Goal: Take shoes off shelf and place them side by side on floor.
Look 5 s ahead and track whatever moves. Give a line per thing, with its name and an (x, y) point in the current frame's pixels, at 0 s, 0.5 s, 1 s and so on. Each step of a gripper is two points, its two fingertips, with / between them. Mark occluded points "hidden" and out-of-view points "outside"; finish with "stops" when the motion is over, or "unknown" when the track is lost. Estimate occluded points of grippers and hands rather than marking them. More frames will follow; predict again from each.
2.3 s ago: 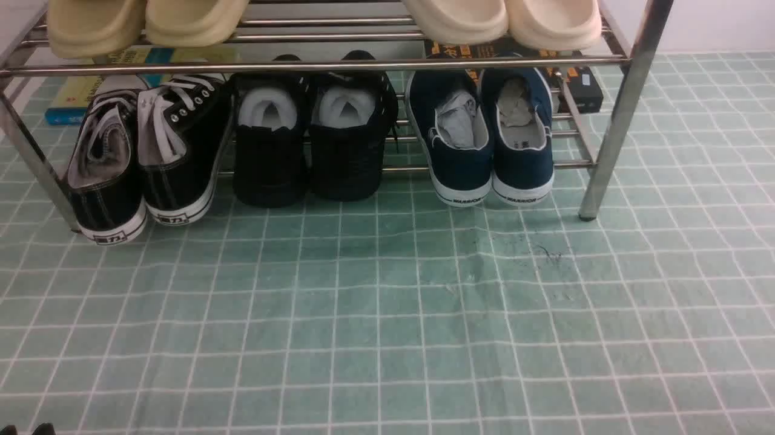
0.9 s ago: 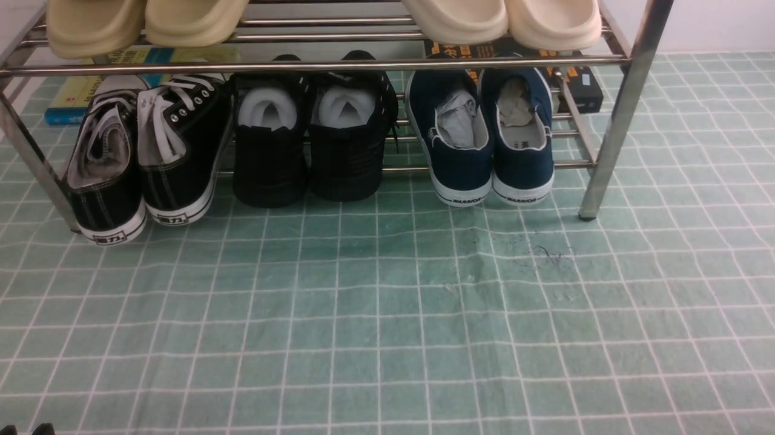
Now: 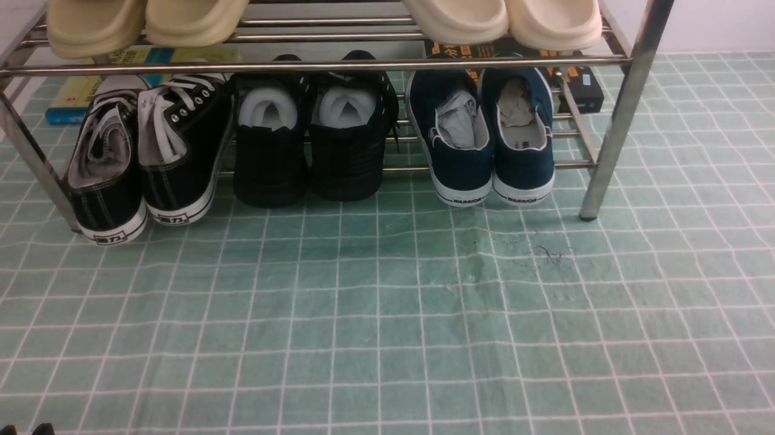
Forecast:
navy slip-on shoe: (449, 133) (449, 133) (449, 133) (449, 133) (449, 133) (466, 142) (484, 151) (500, 149) (475, 250) (440, 276) (427, 279)
robot's right gripper: outside (716, 324)/(717, 324) (541, 261)/(542, 261) (458, 149)/(473, 142) (422, 154)/(455, 137) (436, 157)/(441, 153) (424, 137)/(429, 134) (486, 158)/(492, 153) (475, 299)/(480, 295) (419, 292)/(424, 288) (407, 301)/(412, 298)

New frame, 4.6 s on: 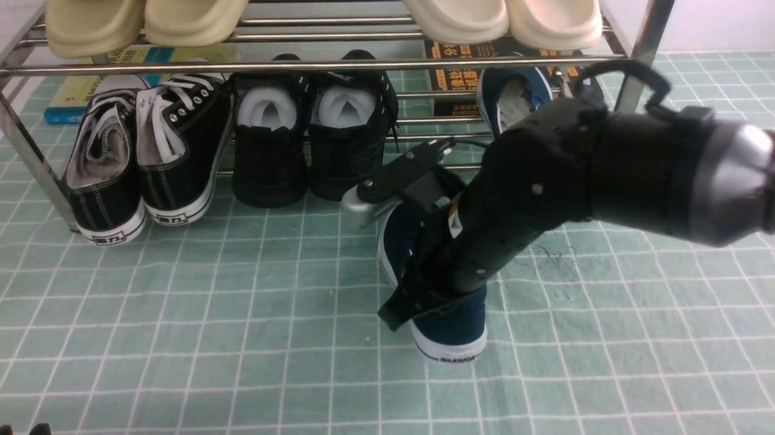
navy slip-on shoe: (432, 278) (426, 279) (426, 292) (426, 300) stops
navy slip-on shoe: (518, 130) (518, 130) (518, 130) (518, 130) (518, 130) (518, 137) (527, 153) (557, 244) (553, 275) (533, 267) (519, 272)
robot's right gripper: (415, 299)/(419, 296) (406, 301)/(413, 298) (391, 271)/(430, 250) (489, 158)/(530, 141) (475, 142)/(513, 130) (481, 159)/(501, 151) (501, 164)/(505, 163) (540, 219)/(544, 217) (534, 312)/(538, 310) (517, 274)/(522, 271) (507, 315)/(515, 312)

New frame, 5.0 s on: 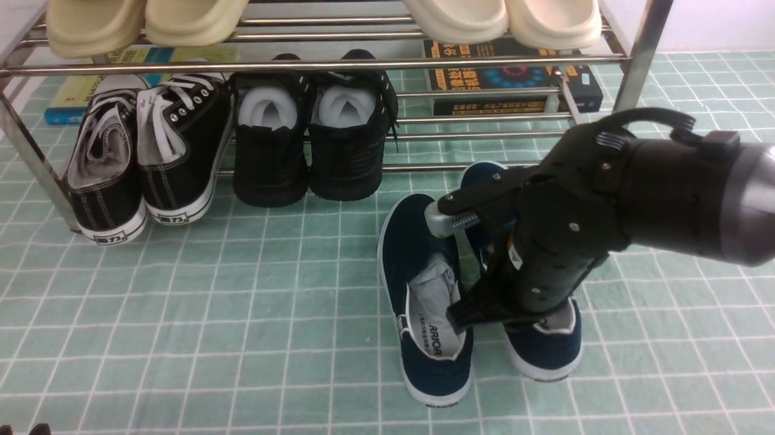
navy slip-on shoe: (519, 272) (511, 284) (511, 284) (511, 284) (511, 284) (523, 285) (539, 282) (513, 291) stops
robot's right gripper: (507, 315)/(515, 312) (489, 301)/(511, 292) (541, 269)/(567, 259) (502, 273)/(530, 264) (481, 295)/(514, 284) (509, 285)/(513, 284) (525, 279)/(529, 278) (496, 297)/(504, 295) (491, 256)/(523, 243) (679, 194)/(682, 192) (669, 361)/(669, 361)

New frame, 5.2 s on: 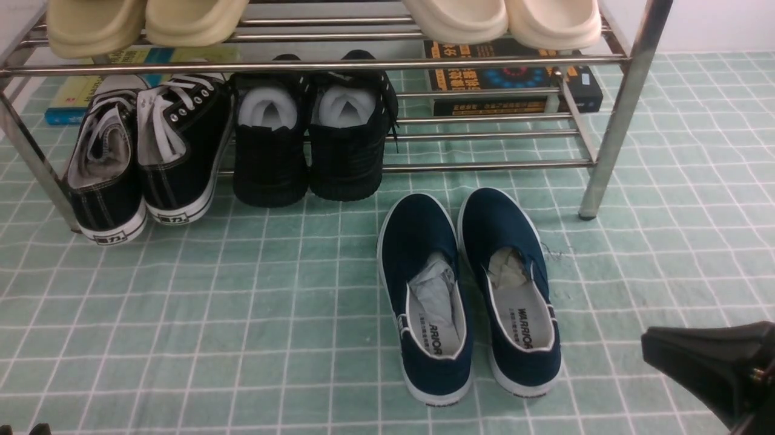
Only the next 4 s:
robot's right gripper: (646, 351)/(646, 351) (643, 382)/(644, 380) (664, 377)/(665, 375) (697, 422)/(700, 420) outside outside stops

